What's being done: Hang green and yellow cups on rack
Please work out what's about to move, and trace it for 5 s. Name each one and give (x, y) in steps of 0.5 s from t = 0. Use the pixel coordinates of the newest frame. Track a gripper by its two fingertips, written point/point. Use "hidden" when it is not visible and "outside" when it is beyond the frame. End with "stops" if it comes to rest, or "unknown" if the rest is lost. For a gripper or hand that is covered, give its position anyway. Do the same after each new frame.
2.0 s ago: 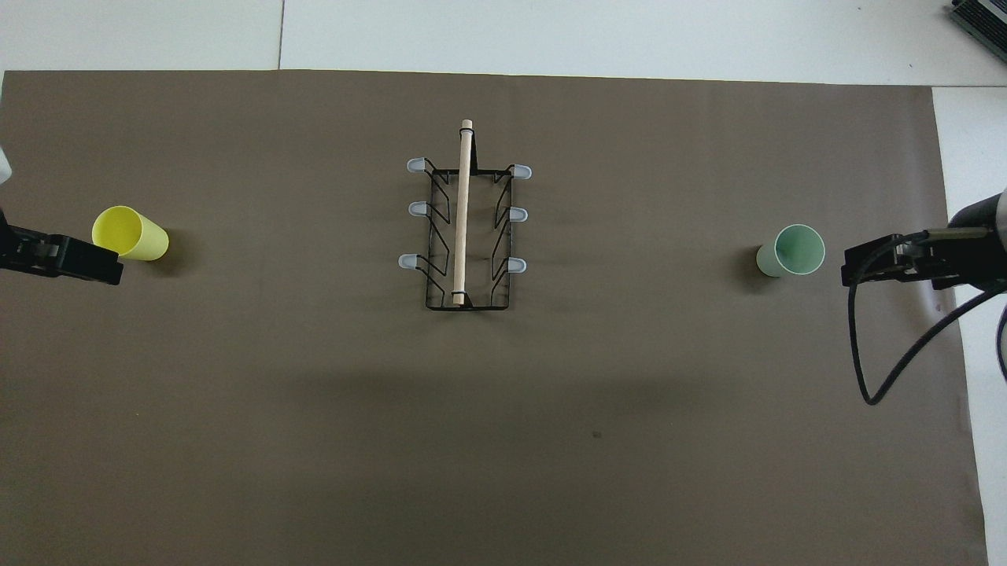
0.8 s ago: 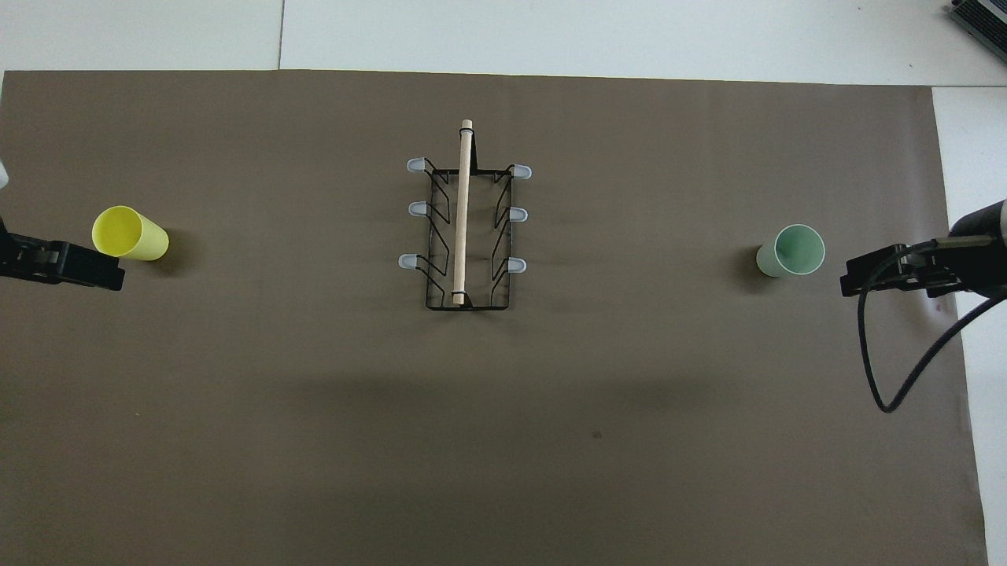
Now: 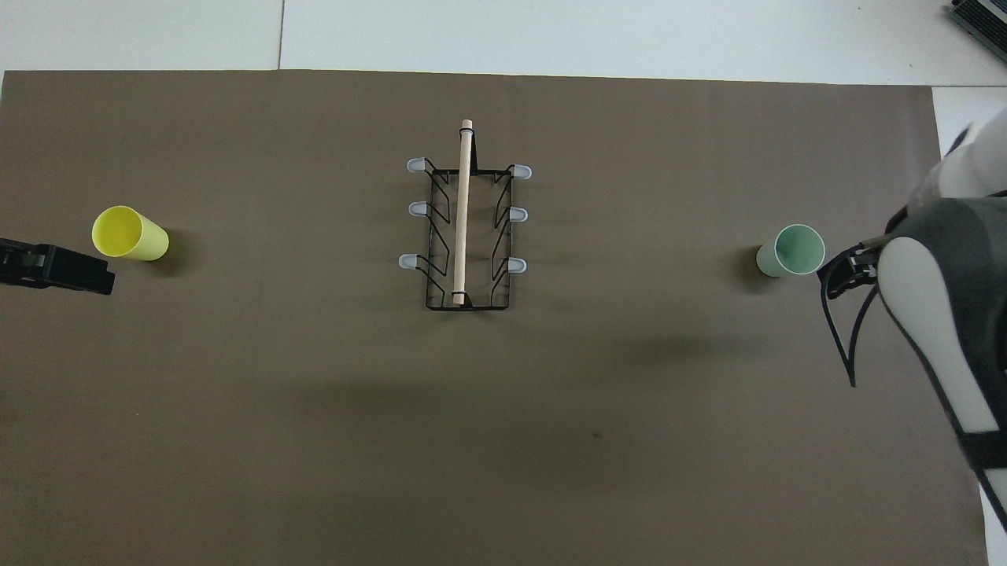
green cup: (791, 252) (791, 252) (791, 252) (791, 252) (791, 252) (792, 251) (793, 247) (772, 240) hidden (747, 233) (733, 216)
robot's left gripper: (99, 266)/(12, 260) (81, 189)/(3, 192) (69, 167)/(2, 183) (64, 160)/(25, 205) (56, 164)/(53, 223) (42, 202)/(55, 258) (75, 230)/(101, 278) (98, 228)/(132, 269) (120, 215)/(157, 254) (129, 212)/(166, 251) (142, 207)/(178, 249)
robot's right gripper: (851, 235)/(791, 264) (785, 206)/(754, 257) (754, 218)/(753, 273) (756, 225)/(772, 278) (764, 228)/(783, 279) (776, 221)/(796, 271) (783, 227)/(798, 263) (762, 216)/(769, 257) (771, 213)/(764, 258) (768, 218)/(746, 261) (734, 189)/(706, 225)

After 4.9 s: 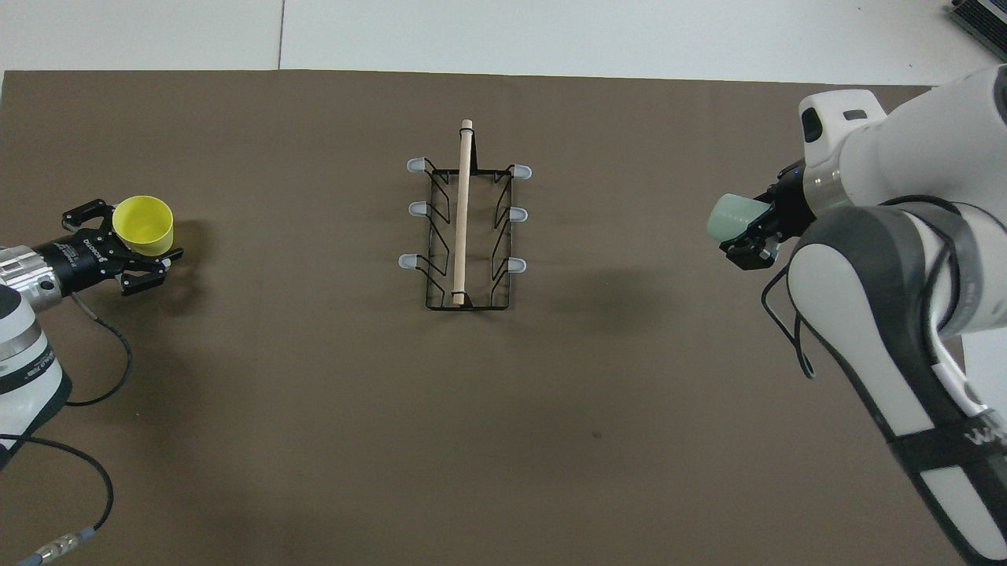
yellow cup: (143, 225) (145, 218) (117, 185) (106, 152) (159, 157) (231, 177) (284, 189) (329, 202) (346, 224) (363, 245) (377, 252)
green cup: (740, 222) (679, 172) (631, 181) (556, 212) (534, 215) (504, 234) (504, 242) (507, 247) (508, 253) (510, 262) (510, 266)
robot's left gripper: (142, 207)/(178, 249) (147, 203)/(174, 234) (112, 162)/(142, 199) (96, 123)/(126, 168) (150, 116)/(165, 167) (233, 139)/(227, 187) (295, 154)/(274, 196) (341, 180)/(310, 217) (365, 211)/(334, 248) (379, 226)/(347, 260) (402, 234)/(370, 266)
robot's right gripper: (740, 193)/(713, 231) (680, 158)/(654, 192) (630, 168)/(601, 202) (560, 196)/(525, 228) (538, 195)/(505, 227) (504, 215)/(473, 250) (509, 220)/(478, 256) (511, 224)/(481, 261) (512, 232)/(483, 268) (516, 234)/(483, 275) (540, 223)/(499, 270)

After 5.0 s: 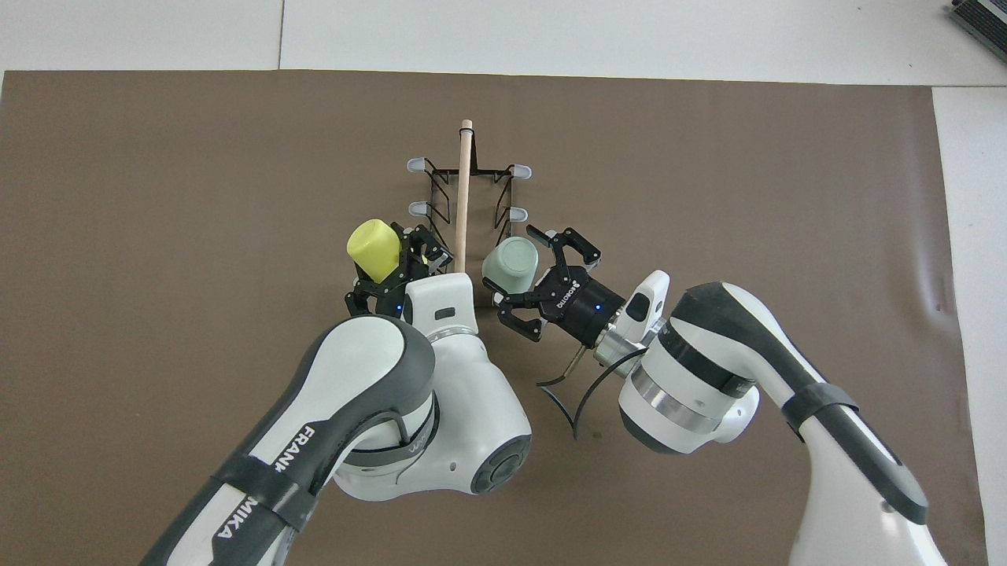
yellow cup: (378, 252) (408, 262) (411, 263) stops
robot's left gripper: (403, 234)/(370, 266) (421, 231)/(380, 271) (400, 205)/(353, 253) (340, 186)/(276, 219) (274, 167)/(203, 184) (205, 153)/(129, 164) (200, 147)/(122, 154) (174, 155)/(95, 156) (131, 190)/(52, 189) (125, 205)/(39, 201) (133, 244)/(45, 235)
robot's right gripper: (541, 223)/(500, 270) (626, 194)/(578, 244) (703, 156)/(659, 215) (755, 148)/(729, 213) (821, 170)/(812, 236) (829, 179)/(814, 247) (817, 189)/(777, 249) (867, 218)/(800, 260) (914, 269)/(835, 289) (955, 276)/(874, 289) (959, 284)/(877, 296)

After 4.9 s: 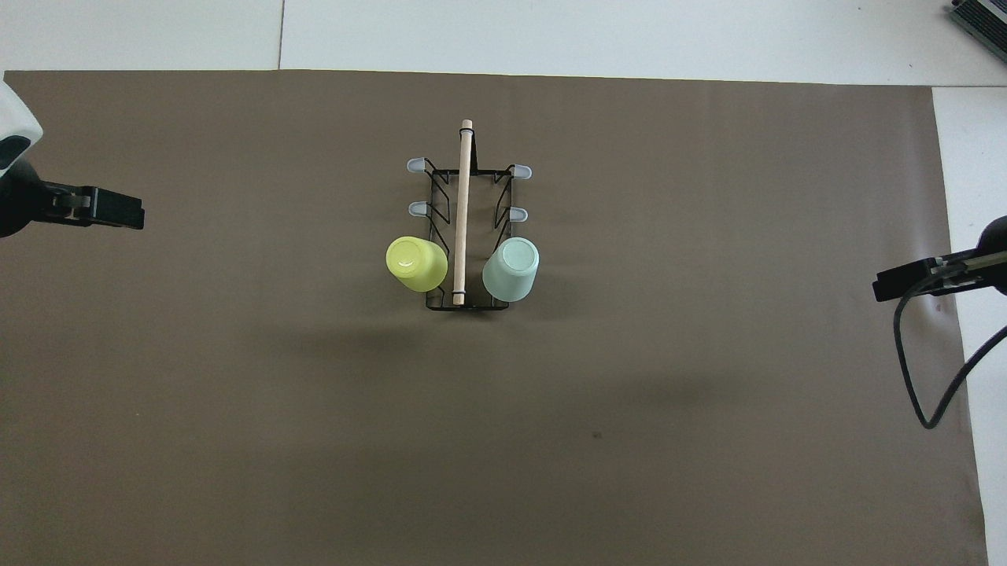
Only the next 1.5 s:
robot's left gripper: (137, 240)/(49, 232) (124, 263)/(36, 247) (137, 268)/(50, 251) (136, 271)/(50, 255)
robot's right gripper: (960, 281)/(878, 294) (944, 287)/(859, 289) (932, 276)/(848, 278) (938, 273)/(855, 273)

